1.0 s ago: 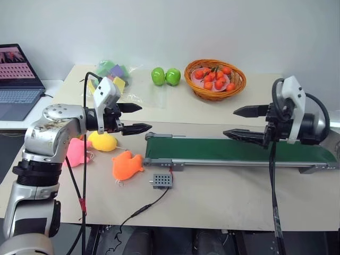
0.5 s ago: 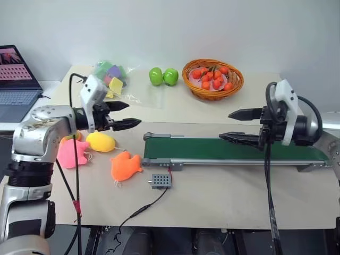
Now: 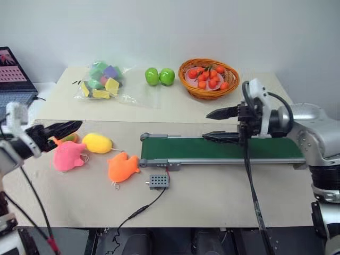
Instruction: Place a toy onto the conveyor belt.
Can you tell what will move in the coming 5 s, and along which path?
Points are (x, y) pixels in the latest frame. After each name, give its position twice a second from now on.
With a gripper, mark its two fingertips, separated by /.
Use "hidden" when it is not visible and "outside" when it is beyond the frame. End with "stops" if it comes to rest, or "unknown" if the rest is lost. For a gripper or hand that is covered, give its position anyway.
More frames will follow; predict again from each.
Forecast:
pink plush toy: (69, 156) (71, 155) (73, 154) (75, 153) (78, 151) (107, 137) (143, 118) (166, 112) (165, 132) (164, 140) (180, 145)
yellow plush toy: (98, 143) (98, 143) (99, 142) (102, 142) (104, 141) stops
left gripper: (80, 121)/(82, 123) (50, 152)/(47, 166) (59, 159)/(58, 172) (67, 157)/(66, 166) (74, 154)/(73, 160) (102, 139)/(101, 144) (137, 120)/(136, 123) (160, 113)/(157, 117) (161, 130)/(158, 137) (160, 138)/(157, 147) (154, 128)/(156, 144)
right gripper: (206, 117)/(202, 136) (201, 118)/(198, 137) (205, 115)/(200, 135) (208, 114)/(203, 135) (211, 113)/(207, 134) (212, 112)/(206, 132) (213, 110)/(207, 131) (216, 109)/(208, 129) (218, 107)/(210, 128) (220, 107)/(212, 127) (227, 109)/(218, 130)

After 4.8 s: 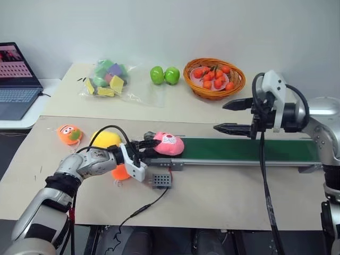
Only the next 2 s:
pink plush toy: (168, 144) (198, 146) (229, 146) (259, 147) (291, 147)
left gripper: (161, 141)/(159, 153) (143, 108)/(151, 130) (147, 105)/(156, 127) (154, 110)/(163, 130) (161, 92)/(172, 110)
right gripper: (222, 107)/(213, 127) (234, 113)/(225, 134) (237, 113)/(229, 135) (239, 113)/(229, 134) (240, 112)/(231, 133)

